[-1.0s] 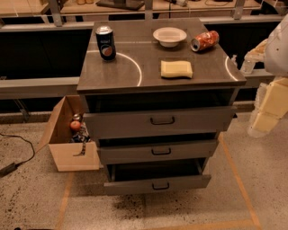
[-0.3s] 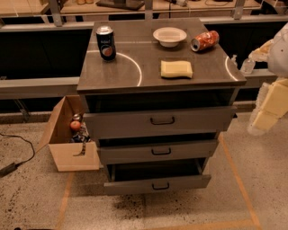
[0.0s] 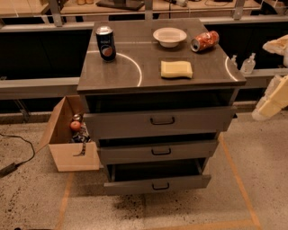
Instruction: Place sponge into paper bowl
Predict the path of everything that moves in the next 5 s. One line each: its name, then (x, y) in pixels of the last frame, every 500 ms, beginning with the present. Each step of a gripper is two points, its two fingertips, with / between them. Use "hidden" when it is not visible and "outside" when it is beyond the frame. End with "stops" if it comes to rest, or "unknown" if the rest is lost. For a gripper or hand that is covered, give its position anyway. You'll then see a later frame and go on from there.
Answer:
robot gripper: (256, 117)/(265, 47) (258, 98)/(273, 37) (250, 88)/(262, 40) (244, 82)/(256, 39) (237, 79)/(247, 40) (228, 78)/(238, 41) (220, 76)/(229, 42) (210, 74)/(220, 43) (200, 75)/(211, 44) (192, 79)/(201, 50) (184, 81)/(191, 53)

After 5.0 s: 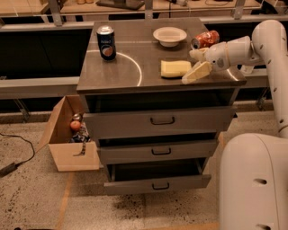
yellow sponge: (176, 70) (176, 70) (176, 64) (175, 52) (175, 37) (174, 30) (173, 25) (172, 28) (173, 28) (178, 27) (183, 43)
robot gripper: (184, 81)/(191, 53) (179, 78)/(182, 59) (177, 70)/(180, 55) (177, 58)/(181, 44) (176, 43)/(182, 30) (174, 36)/(182, 24) (172, 31)/(181, 19) (171, 34)/(180, 22) (171, 34)/(181, 23) (173, 29)/(183, 18) (166, 34)/(179, 22)

